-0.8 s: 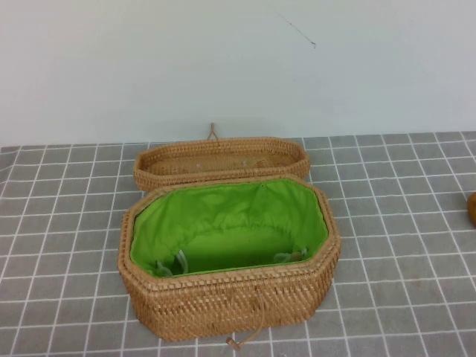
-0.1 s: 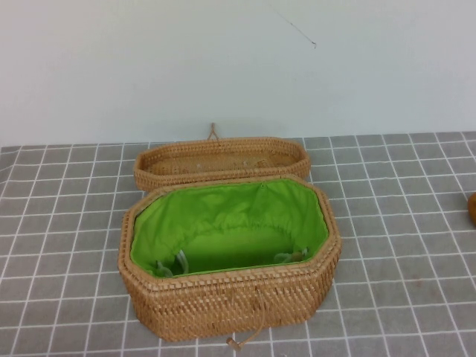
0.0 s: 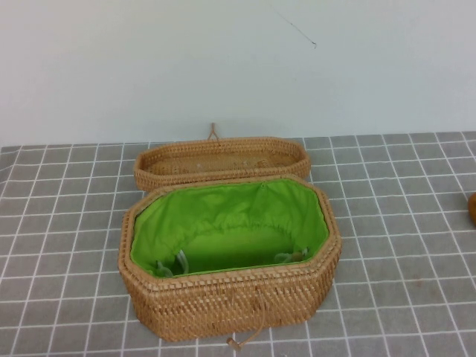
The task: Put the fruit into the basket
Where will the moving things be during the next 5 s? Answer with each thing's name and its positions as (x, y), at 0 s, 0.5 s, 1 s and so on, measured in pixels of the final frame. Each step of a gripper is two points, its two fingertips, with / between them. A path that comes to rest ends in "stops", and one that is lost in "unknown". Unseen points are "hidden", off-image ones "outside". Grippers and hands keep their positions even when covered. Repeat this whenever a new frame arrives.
brown oval fruit: (475, 209) (475, 209) (475, 209) (475, 209) (475, 209) (475, 209) (475, 209) (475, 209) (475, 209) hidden (448, 112)
black robot gripper: outside outside outside outside outside outside outside outside (475, 210)/(475, 187) (472, 220)/(475, 199) (436, 117)/(445, 100)

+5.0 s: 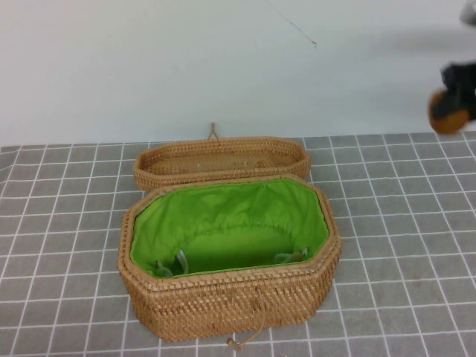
brown oval fruit: (448, 112) (297, 115) (245, 198) (256, 216) (223, 241) (205, 257) stops
black robot gripper: (436, 117)/(445, 100) (286, 126)/(293, 106) (237, 213)/(246, 192) (245, 225)/(257, 202) (268, 169)/(287, 161) (335, 129)/(355, 132) (429, 189)/(436, 182) (451, 295)/(445, 266) outside outside outside

